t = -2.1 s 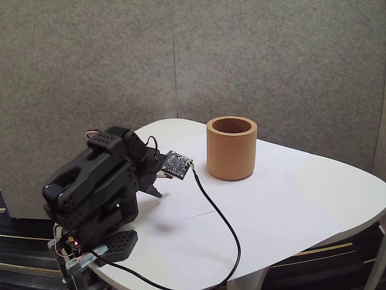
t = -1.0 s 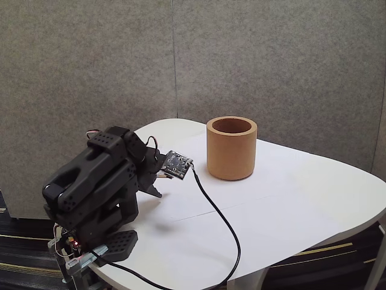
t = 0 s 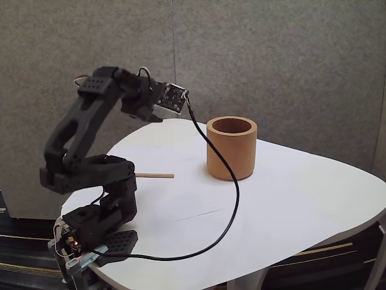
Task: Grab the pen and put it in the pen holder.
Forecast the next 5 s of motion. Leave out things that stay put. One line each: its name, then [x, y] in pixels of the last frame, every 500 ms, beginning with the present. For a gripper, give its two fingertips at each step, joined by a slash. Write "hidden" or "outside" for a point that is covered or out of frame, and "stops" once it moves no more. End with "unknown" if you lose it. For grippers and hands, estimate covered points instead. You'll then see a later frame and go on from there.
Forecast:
gripper: [166, 128]/[167, 115] [140, 148]/[142, 139] [139, 169]/[141, 163] [130, 179]/[130, 174] [130, 176]/[129, 170] [130, 182]/[129, 177] [132, 184]/[131, 180] [132, 185]/[131, 181] [132, 189]/[131, 185] [132, 189]/[131, 185] [134, 185]/[134, 185]

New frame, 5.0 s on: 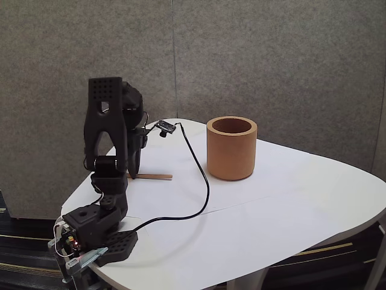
wooden pen: [143, 176] [146, 172] [165, 92] [195, 68] [225, 48] [245, 51] [233, 92] [229, 80] [234, 78] [236, 94] [236, 97]
gripper: [134, 185]/[134, 185] [139, 175]/[139, 175] [161, 96]/[161, 96] [195, 60]/[195, 60] [224, 49]/[224, 49] [244, 62]/[244, 62] [230, 101]/[230, 101] [226, 89]/[226, 89] [230, 67]/[230, 67] [234, 110]/[234, 110] [236, 104]/[236, 104]

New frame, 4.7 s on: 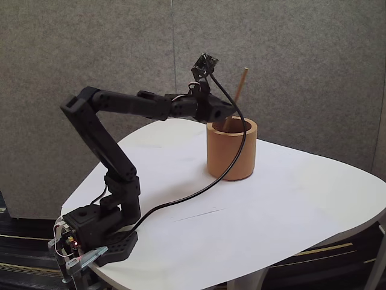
wooden pen: [235, 100] [236, 95] [237, 108] [238, 112] [237, 124] [236, 137] stops
gripper: [235, 106]/[235, 106] [236, 100]/[236, 100] [236, 116]/[236, 116] [236, 123]/[236, 123] [238, 120]/[229, 114] [242, 95]/[232, 89] [224, 71]/[213, 66] [198, 69]/[186, 61] [176, 135]/[173, 122] [158, 190]/[159, 177] [153, 205]/[155, 193]

